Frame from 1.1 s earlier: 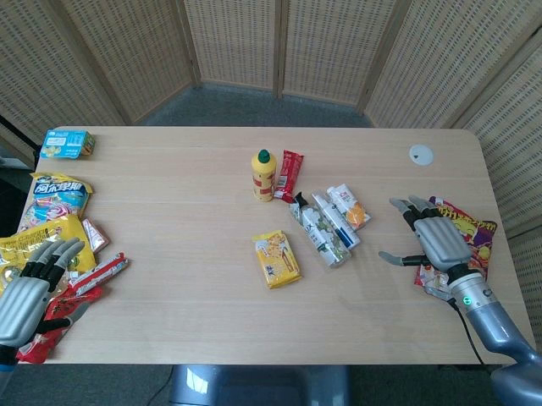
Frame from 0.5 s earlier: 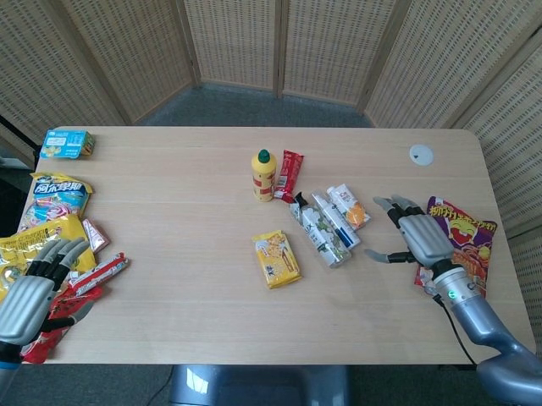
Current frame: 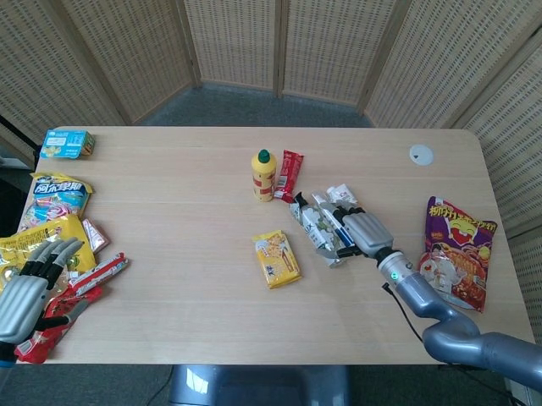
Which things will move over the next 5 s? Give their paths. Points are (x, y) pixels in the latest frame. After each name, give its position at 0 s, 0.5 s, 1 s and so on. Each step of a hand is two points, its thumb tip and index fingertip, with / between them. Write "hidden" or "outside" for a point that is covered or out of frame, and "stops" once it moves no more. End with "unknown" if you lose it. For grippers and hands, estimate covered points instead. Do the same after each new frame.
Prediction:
white and orange drink pouch: (349, 206) (349, 206) (349, 206) (366, 198) (383, 195) (384, 196) (384, 196) (384, 196) (385, 197) (385, 202) (387, 208)
white and blue spray bottle: (338, 222) (338, 222) (339, 221) (344, 216) (356, 212) stops
right robot hand: (316, 251)/(320, 203) (306, 250)/(310, 207) (310, 246)/(316, 206) (331, 241)/(338, 202) (355, 233)/(367, 197) (367, 227)/(381, 191) (360, 220)/(373, 183) (381, 222)/(377, 180) (384, 225)/(380, 184) (390, 226)/(384, 184) (392, 226)/(388, 188)

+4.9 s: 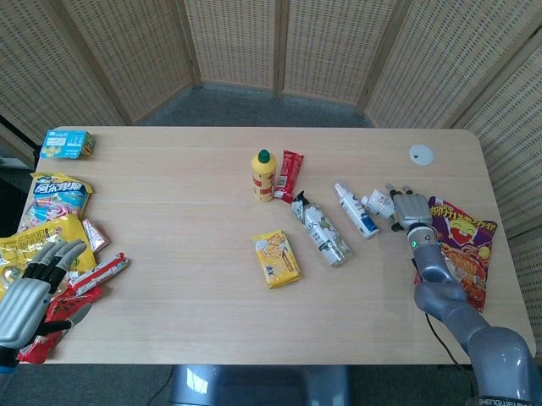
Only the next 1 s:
white and orange drink pouch: (387, 208) (387, 210) (387, 184)
right robot hand: (392, 226)/(388, 186) (391, 224)/(390, 195) (390, 196)/(390, 166)

